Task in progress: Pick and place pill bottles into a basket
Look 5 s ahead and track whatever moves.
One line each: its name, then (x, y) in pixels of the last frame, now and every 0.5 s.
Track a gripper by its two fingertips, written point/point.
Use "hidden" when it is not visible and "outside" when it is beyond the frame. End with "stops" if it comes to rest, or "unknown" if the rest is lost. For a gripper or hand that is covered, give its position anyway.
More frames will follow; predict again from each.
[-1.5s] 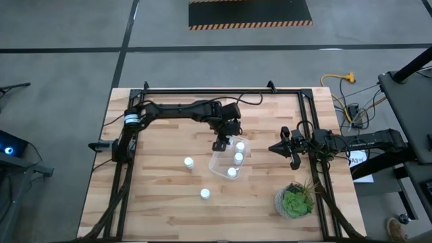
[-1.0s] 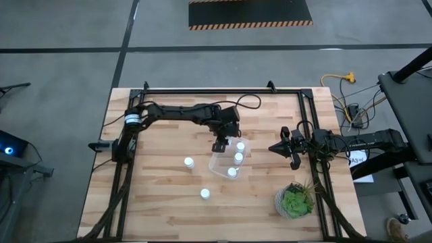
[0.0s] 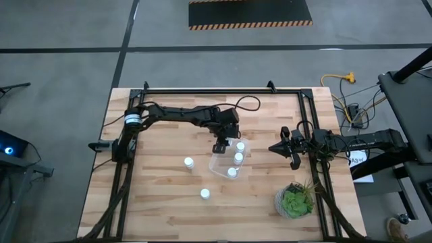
robot's left gripper: (231, 139)/(230, 144) (230, 139)/(229, 146) (232, 136)/(230, 144) (223, 131)/(221, 140) (199, 137)/(197, 146) (191, 153)/(187, 162) (193, 160)/(189, 168) (196, 159)/(192, 167) (196, 159)/(192, 167) (195, 153)/(190, 166) (193, 154)/(188, 167)

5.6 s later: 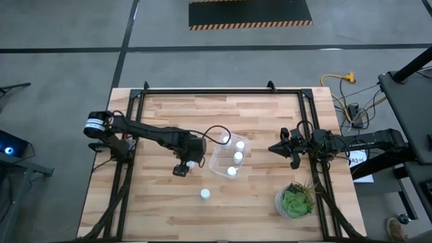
white pill bottle: (190, 163) (190, 163) (193, 161) (205, 150) (214, 144) (218, 148) (221, 151) (221, 153) stops
robot's left gripper: (193, 157)/(189, 169) (192, 159)/(189, 167) (194, 158)/(192, 164) (209, 146)/(207, 152) (217, 140)/(215, 145) (222, 142)/(220, 148) (222, 146)/(220, 152) (225, 149)/(223, 154) (223, 151)/(221, 157) stops

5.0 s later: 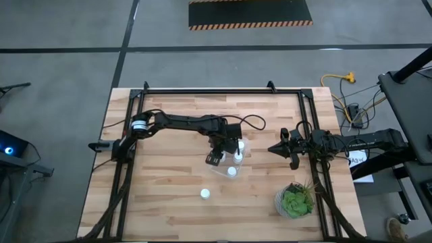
robot's left gripper: (223, 152)/(221, 158) (223, 152)/(221, 158) (223, 150)/(219, 158) (225, 144)/(222, 152) (219, 145)/(215, 153) (222, 160)/(219, 170) (218, 183)/(215, 193) (215, 189)/(211, 199) (209, 188)/(205, 200) stops

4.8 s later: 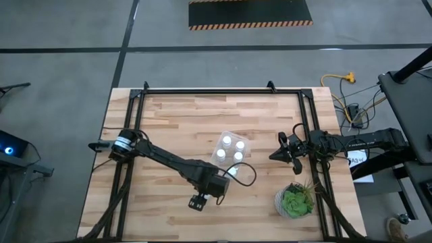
white pill bottle: (205, 194) (205, 194) (210, 188) (214, 174) (216, 163) (217, 162) (219, 163) (219, 164) (220, 165) stops
robot's left gripper: (209, 189)/(204, 201) (207, 193)/(204, 199) (210, 187)/(209, 192) (217, 168)/(216, 174) (215, 158)/(214, 163) (216, 157)/(214, 163) (219, 158)/(217, 164) (219, 160)/(217, 165) (219, 161)/(217, 166) (219, 162)/(217, 168) (218, 164)/(216, 170)

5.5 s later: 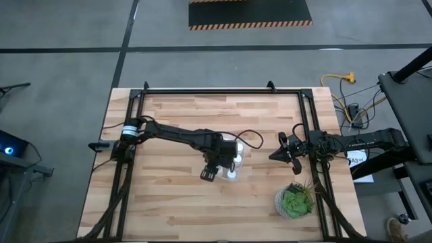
robot's left gripper: (218, 166)/(216, 172) (218, 165)/(216, 171) (217, 165)/(215, 171) (217, 165)/(215, 171) (217, 163)/(215, 173) (219, 160)/(217, 170) (239, 143)/(239, 153) (227, 139)/(227, 144) (195, 135)/(196, 139) (182, 134)/(182, 138) (182, 138)/(182, 142)
robot's right gripper: (269, 158)/(269, 158) (269, 158)/(269, 158) (269, 158)/(269, 158) (269, 158)/(269, 158) (269, 158)/(269, 158) (269, 158)/(269, 158) (269, 157)/(269, 157) (271, 154)/(271, 154) (271, 154)/(271, 154) (270, 149)/(270, 149) (269, 148)/(269, 148)

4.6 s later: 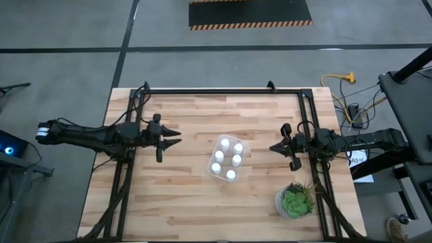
robot's left gripper: (181, 134)/(181, 138) (183, 139)/(183, 143) (183, 137)/(184, 141) (178, 136)/(178, 141) (173, 137)/(174, 141) (170, 142)/(170, 146) stops

